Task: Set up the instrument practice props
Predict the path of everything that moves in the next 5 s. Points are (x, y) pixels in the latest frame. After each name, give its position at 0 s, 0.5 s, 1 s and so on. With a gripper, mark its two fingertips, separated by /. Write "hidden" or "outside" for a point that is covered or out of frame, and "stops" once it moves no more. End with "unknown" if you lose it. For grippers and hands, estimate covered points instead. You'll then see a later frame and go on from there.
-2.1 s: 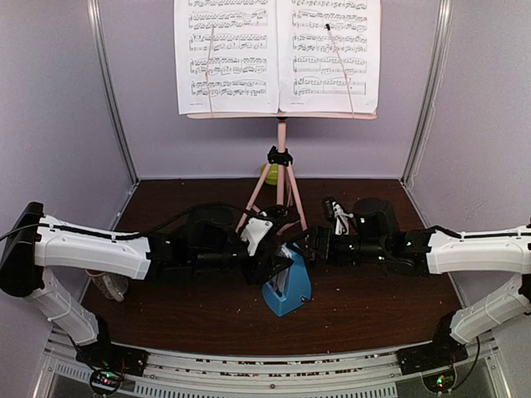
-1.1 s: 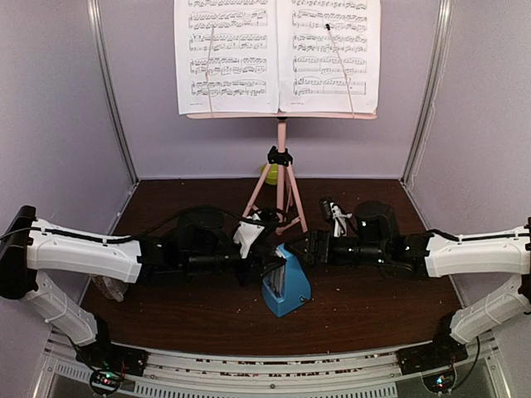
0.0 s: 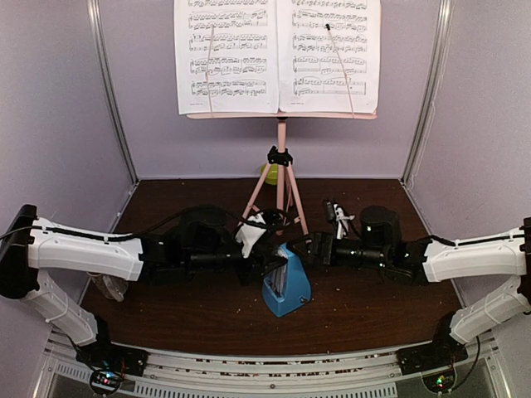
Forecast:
blue metronome: (287, 281) (287, 281) (287, 281) (287, 281) (287, 281) (287, 281) (287, 281) (284, 277) (281, 271) stops
clear plastic metronome cover: (277, 272) (263, 273) (233, 272) (210, 268) (200, 268) (192, 269) stops
robot's left gripper: (278, 249)/(285, 261) (264, 252)/(270, 265) (224, 245)/(233, 252) (210, 240)/(221, 244) (194, 240)/(210, 244) (211, 247)/(225, 252) (251, 260)/(261, 265) (259, 278)/(266, 283) (249, 271)/(255, 277) (249, 260)/(255, 264) (264, 276)/(269, 281)
robot's right gripper: (290, 248)/(308, 250) (294, 245)/(312, 247) (293, 243)/(314, 244) (298, 241)/(322, 240) (316, 250)/(340, 249) (324, 294)/(340, 292) (310, 292)/(322, 291) (298, 282)/(308, 282) (296, 273)/(306, 273) (303, 269)/(310, 269) (306, 265)/(313, 265)

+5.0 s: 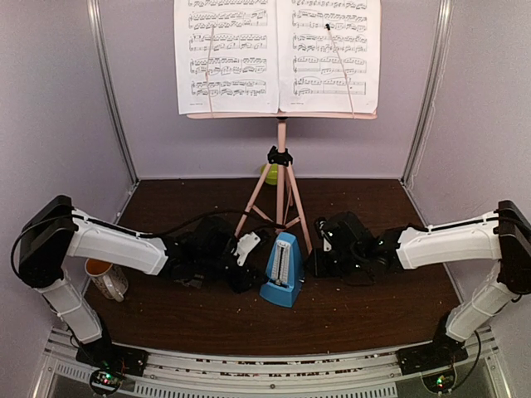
blue metronome: (282, 272) (282, 272) (284, 272) (293, 275) stops
robot's left gripper: (263, 275)/(268, 280) (262, 272)/(266, 278) (254, 276)/(259, 280) (273, 284)/(277, 289) (258, 262)/(265, 270) (261, 255)/(269, 263) stops
robot's right gripper: (305, 265)/(312, 265) (309, 260)/(317, 260) (311, 267)/(318, 267) (311, 269)/(320, 269) (315, 266)/(338, 261) (290, 268)/(312, 257) (296, 259)/(314, 252) (298, 256)/(312, 251) (305, 257)/(315, 254) (300, 260)/(318, 254) (308, 258)/(330, 254)

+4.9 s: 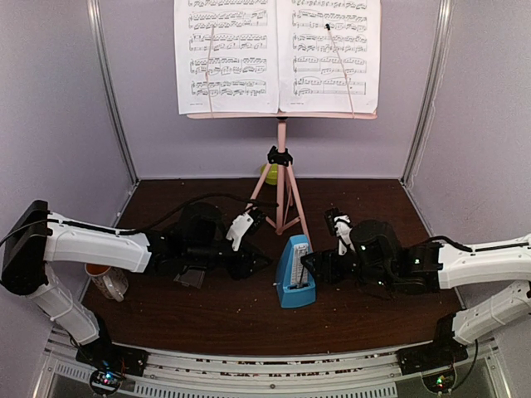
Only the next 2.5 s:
robot's left gripper: (264, 254)/(271, 262) (257, 253)/(265, 260) (215, 228)/(224, 232) (179, 185)/(202, 188) (157, 215)/(184, 212) (153, 261)/(181, 258)
robot's right gripper: (303, 259)/(324, 254) (343, 256)/(365, 256) (369, 231)/(393, 237) (369, 186)/(396, 193) (377, 219)/(400, 224) (372, 252)/(395, 258)

